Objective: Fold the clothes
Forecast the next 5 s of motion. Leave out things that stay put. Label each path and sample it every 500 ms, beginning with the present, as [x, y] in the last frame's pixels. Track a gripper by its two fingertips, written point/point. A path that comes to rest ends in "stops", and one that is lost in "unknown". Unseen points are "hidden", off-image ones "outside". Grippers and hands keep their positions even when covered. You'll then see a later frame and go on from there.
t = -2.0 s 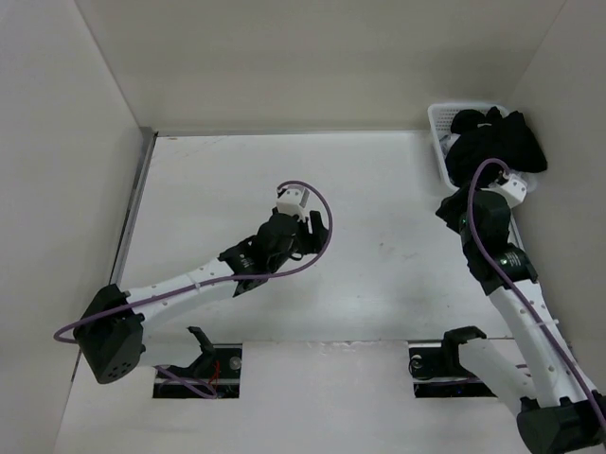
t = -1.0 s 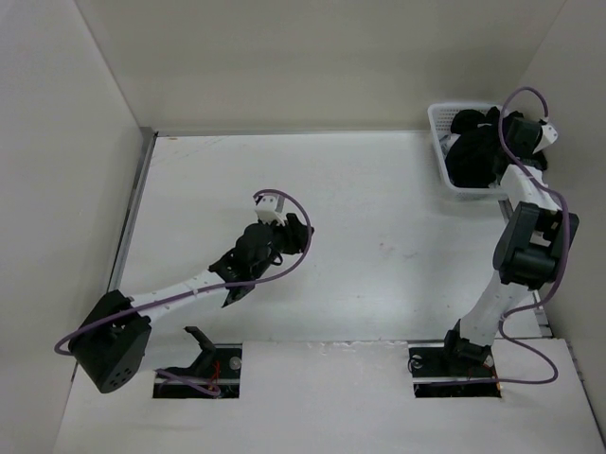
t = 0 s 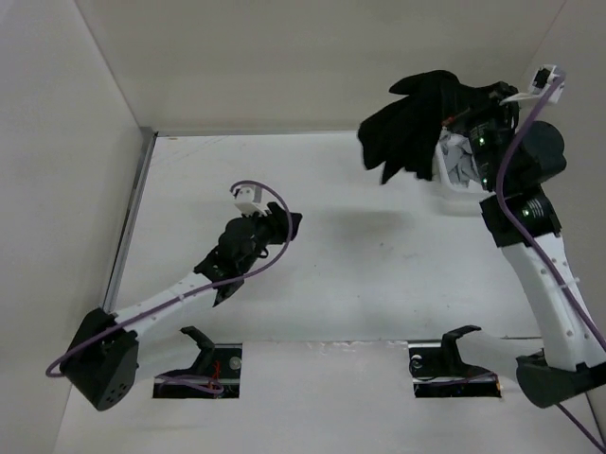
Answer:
black tank top: [417, 121] [393, 173] [370, 225] [365, 236] [365, 236] [365, 236] [358, 234] [323, 237] [310, 243] [321, 227] [336, 209]
robot's left gripper: [286, 214]/[300, 213] [251, 208]/[263, 203] [302, 251]/[313, 251] [345, 262]/[356, 266] [345, 278]/[355, 281] [347, 280]/[351, 280] [310, 220]/[312, 220] [232, 192]/[234, 191] [226, 214]/[228, 213] [229, 210]/[231, 209] [191, 180]/[193, 178]
robot's right gripper: [446, 78]/[446, 78] [355, 156]/[359, 157] [385, 215]/[385, 215] [400, 252]/[405, 255] [398, 260]/[405, 264] [396, 257]/[407, 264] [397, 258]/[408, 264] [369, 262]/[385, 266] [363, 261]/[376, 264] [370, 217]/[370, 217] [432, 171]/[432, 171]

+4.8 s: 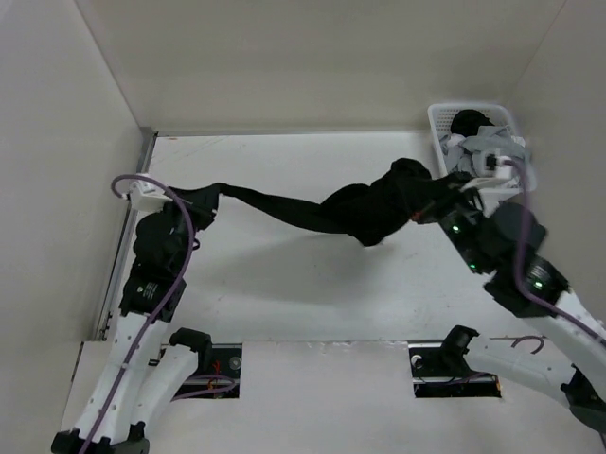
black tank top: [345, 206] [322, 212] [301, 215] [291, 211] [290, 217] [303, 224] [323, 237] [320, 239] [317, 241] [316, 238] [322, 228]
robot's left gripper: [215, 186]/[216, 184] [199, 198]/[201, 196] [218, 214]/[219, 212] [229, 201]/[230, 199] [227, 204]/[228, 202] [224, 204]/[225, 202] [224, 221]/[225, 218] [224, 220]/[225, 218] [220, 213]/[220, 211] [227, 249]/[228, 246] [226, 258]/[227, 254]
robot's right gripper: [397, 174]/[397, 174] [407, 148]/[407, 148] [357, 129]/[357, 129] [348, 156]/[357, 158] [332, 240]/[340, 242] [346, 222]/[346, 222] [355, 216]/[355, 216] [347, 171]/[347, 171] [359, 214]/[359, 214] [361, 256]/[361, 256] [373, 199]/[378, 203]

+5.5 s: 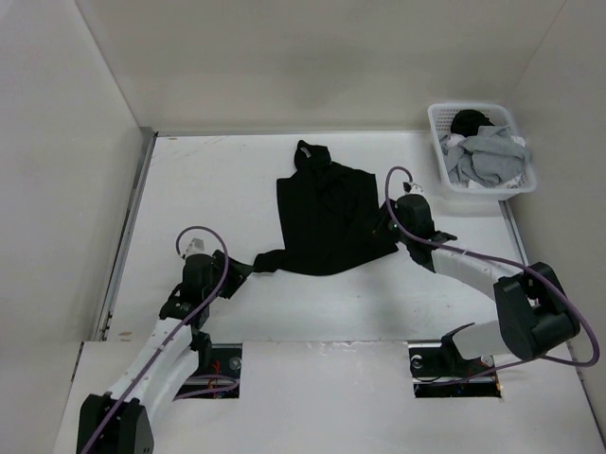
black tank top: [328, 217] [328, 217] [328, 217] [323, 216] [319, 216] [319, 216] [316, 210] [318, 188] [308, 200] [302, 193] [300, 206]
robot's left gripper: [244, 276]/[252, 267] [248, 273]/[255, 266] [250, 267]/[256, 262] [242, 247]/[244, 246] [228, 247]/[230, 245] [232, 249]/[233, 247] [231, 248]/[233, 246] [181, 160]/[182, 159] [99, 120]/[100, 119] [186, 102]/[187, 99] [147, 51]/[148, 49]
robot's right gripper: [365, 223]/[370, 225] [365, 240]/[371, 243] [365, 243]/[371, 245] [376, 242]/[386, 247] [373, 256]/[382, 260] [373, 257]/[378, 259] [376, 258]/[376, 258] [443, 159]/[443, 159] [512, 86]/[512, 86] [399, 72]/[399, 72] [431, 30]/[431, 30]

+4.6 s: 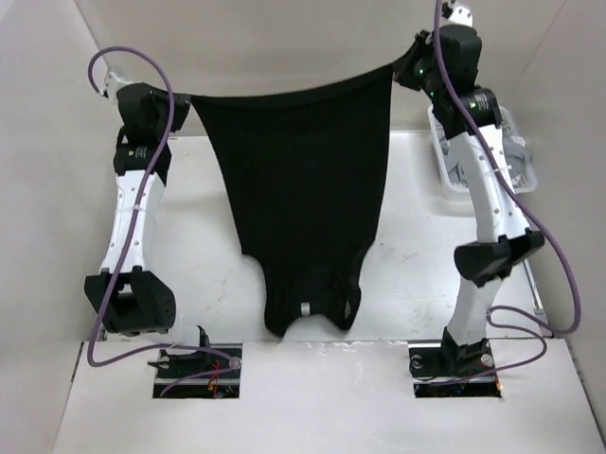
black tank top: [301, 191] [300, 210] [298, 229] [296, 237] [294, 203] [295, 187] [295, 186] [295, 186] [295, 186] [296, 188] [296, 197]
robot's left gripper: [186, 96]/[187, 93] [150, 66]/[151, 63] [198, 227]/[199, 226] [201, 255]/[202, 253] [210, 163]/[211, 161] [212, 185]/[218, 176] [223, 242]/[229, 230] [223, 230]/[227, 221] [225, 228]/[226, 225] [223, 230]/[224, 228] [218, 219]/[219, 217]
robot's right gripper: [396, 60]/[396, 60] [432, 53]/[432, 53] [388, 244]/[388, 244] [377, 282]/[377, 282] [372, 148]/[372, 148] [367, 172]/[371, 175] [371, 214]/[373, 215] [367, 214]/[372, 217] [365, 217]/[373, 222] [365, 222]/[369, 225] [372, 219]/[372, 219]

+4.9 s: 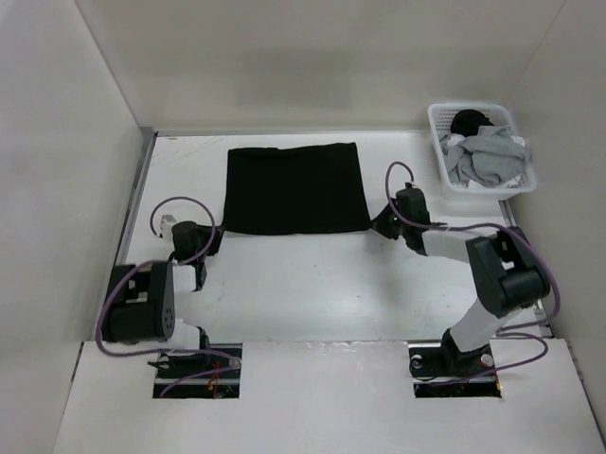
black tank top: [296, 190] [296, 229] [297, 240] [299, 234] [301, 232] [303, 238] [304, 241] [305, 241] [313, 238] [307, 238] [294, 240]
robot's left gripper: [222, 227]/[223, 225] [181, 188]/[182, 187] [207, 195]/[208, 193] [219, 172]/[220, 169] [213, 220]/[214, 218] [219, 255]/[221, 252] [210, 247]/[212, 242] [229, 235]/[232, 231] [252, 234]/[257, 229] [247, 227]/[253, 221] [218, 216]/[222, 209]
robot's right gripper: [369, 224]/[369, 224] [405, 196]/[405, 196] [380, 185]/[380, 185] [375, 168]/[375, 168] [385, 216]/[385, 216] [385, 259]/[385, 259] [379, 247]/[389, 253] [373, 242]/[374, 243] [390, 223]/[390, 223] [314, 211]/[314, 211] [259, 237]/[269, 237]

